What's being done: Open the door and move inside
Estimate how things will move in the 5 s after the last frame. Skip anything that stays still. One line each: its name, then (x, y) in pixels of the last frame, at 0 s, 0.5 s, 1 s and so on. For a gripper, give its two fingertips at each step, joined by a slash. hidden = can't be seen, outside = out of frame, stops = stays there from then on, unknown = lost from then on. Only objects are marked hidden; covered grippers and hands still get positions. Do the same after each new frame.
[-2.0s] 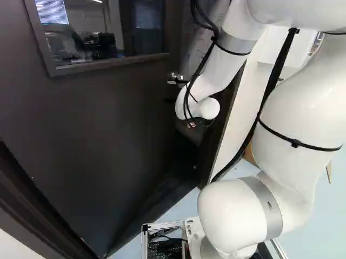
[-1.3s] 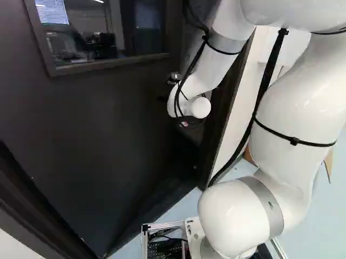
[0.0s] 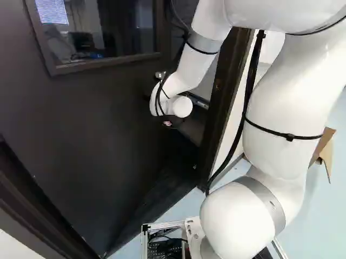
dark door with window: (90, 108) (87, 108) (84, 108) (80, 107) (76, 107) (71, 107) (66, 107) (58, 108) (52, 109) (47, 110) (43, 112)
robot's right gripper: (147, 96)/(167, 99) (138, 97)/(159, 100) (130, 100)/(151, 98) (121, 101)/(143, 97) (114, 101)/(136, 97) (106, 101)/(128, 97) (96, 102)/(119, 97) (85, 104)/(109, 98) (75, 106)/(100, 99) (66, 108)/(93, 101) (57, 111)/(85, 102)

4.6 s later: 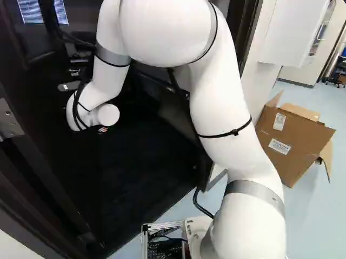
dark door with window: (46, 111) (43, 112) (39, 114) (36, 115) (36, 115) (35, 117) (28, 122) (25, 125) (23, 128) stops
robot's right gripper: (64, 109)/(91, 101) (56, 112)/(84, 102) (51, 114)/(80, 103) (50, 114)/(78, 103) (47, 116)/(75, 104) (42, 118)/(70, 104) (35, 120)/(63, 105) (35, 120)/(63, 105) (47, 118)/(75, 104) (63, 114)/(89, 103) (77, 111)/(103, 102)

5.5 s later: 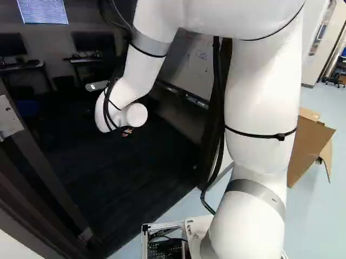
robot's right gripper: (89, 110)/(114, 103) (101, 110)/(126, 104) (112, 110)/(137, 105) (123, 111)/(148, 106) (133, 111)/(157, 107) (143, 109)/(167, 107) (152, 108)/(176, 107) (162, 107)/(185, 107) (171, 105)/(193, 106) (178, 104)/(201, 106) (179, 104)/(202, 106)

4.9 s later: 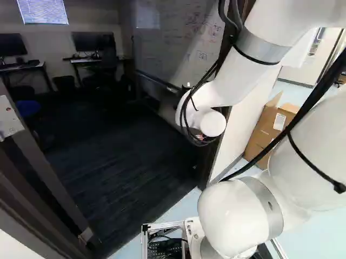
dark door with window: (23, 128) (29, 125) (39, 121) (54, 114) (75, 108) (96, 103) (110, 101) (116, 100) (113, 101) (105, 103) (96, 107)

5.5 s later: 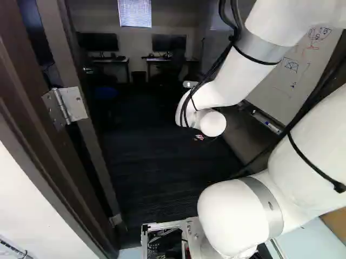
dark door with window: (86, 111) (72, 117) (60, 123) (51, 129) (45, 135) (42, 139) (37, 143) (33, 152) (30, 168) (27, 189) (25, 210)

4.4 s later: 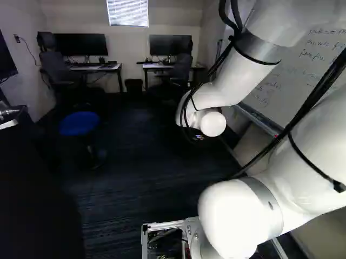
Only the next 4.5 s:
dark door with window: (28, 185) (26, 206) (23, 226) (19, 244) hidden hidden hidden hidden hidden hidden
robot's right gripper: (179, 104)/(202, 106) (179, 104)/(202, 106) (179, 104)/(202, 106) (179, 104)/(202, 106) (179, 104)/(202, 106) (179, 104)/(202, 106) (179, 104)/(202, 106) (179, 105)/(202, 107) (179, 108)/(202, 109) (179, 114)/(203, 114)

